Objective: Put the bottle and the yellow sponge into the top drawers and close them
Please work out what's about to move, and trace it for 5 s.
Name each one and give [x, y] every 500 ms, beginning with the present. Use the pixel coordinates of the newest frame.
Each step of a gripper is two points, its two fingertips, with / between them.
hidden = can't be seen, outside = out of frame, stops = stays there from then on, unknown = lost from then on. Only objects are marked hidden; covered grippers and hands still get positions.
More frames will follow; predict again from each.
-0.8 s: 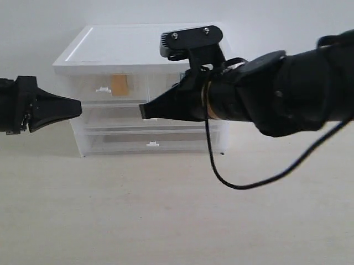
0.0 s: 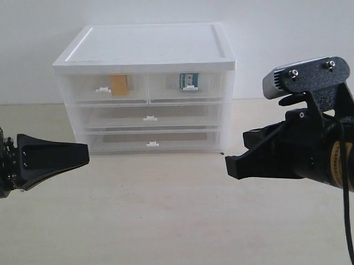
robot's left gripper: [92, 154]/[92, 153] [85, 138]/[86, 138] outside outside outside outside outside outside outside stops
robot's right gripper: [243, 137]/[243, 137] [243, 138]/[243, 138] [243, 138]/[243, 138] [243, 138]/[243, 138] [243, 138]/[243, 138] [243, 138]/[243, 138] [243, 138]/[243, 138] [243, 138]/[243, 138] [243, 138]/[243, 138] [243, 138]/[243, 138] [351, 120]/[351, 120]

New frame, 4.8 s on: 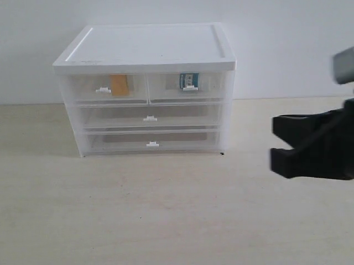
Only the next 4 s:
robot's right gripper: [275, 122]/[275, 122] outside outside outside outside outside stops

